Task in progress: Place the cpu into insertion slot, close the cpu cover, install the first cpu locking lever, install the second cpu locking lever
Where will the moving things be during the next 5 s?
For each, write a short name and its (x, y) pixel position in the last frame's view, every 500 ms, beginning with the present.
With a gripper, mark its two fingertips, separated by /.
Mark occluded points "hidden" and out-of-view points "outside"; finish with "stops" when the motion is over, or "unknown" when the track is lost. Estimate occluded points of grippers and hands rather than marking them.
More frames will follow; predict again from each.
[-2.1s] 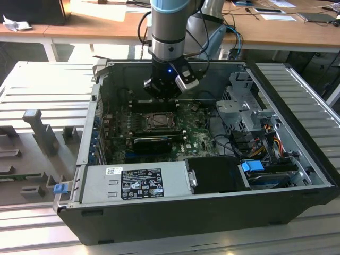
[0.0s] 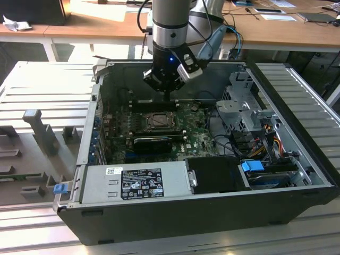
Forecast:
gripper: (167, 101)/(166, 101) (167, 103)/(166, 103) (167, 106)/(167, 106) (167, 110)/(167, 110) (167, 116)/(167, 116) (167, 121)/(167, 121) (167, 122)/(167, 122) (162, 124)/(161, 124) (155, 126)/(155, 126) (155, 129)/(155, 129) (153, 130)/(153, 130)

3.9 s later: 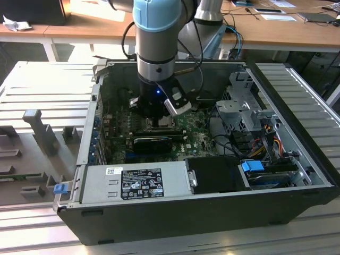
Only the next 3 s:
gripper: (156, 125)/(156, 125) (155, 128)/(155, 128) (153, 129)/(153, 129) (151, 129)/(150, 130) (147, 129)/(146, 129) stops

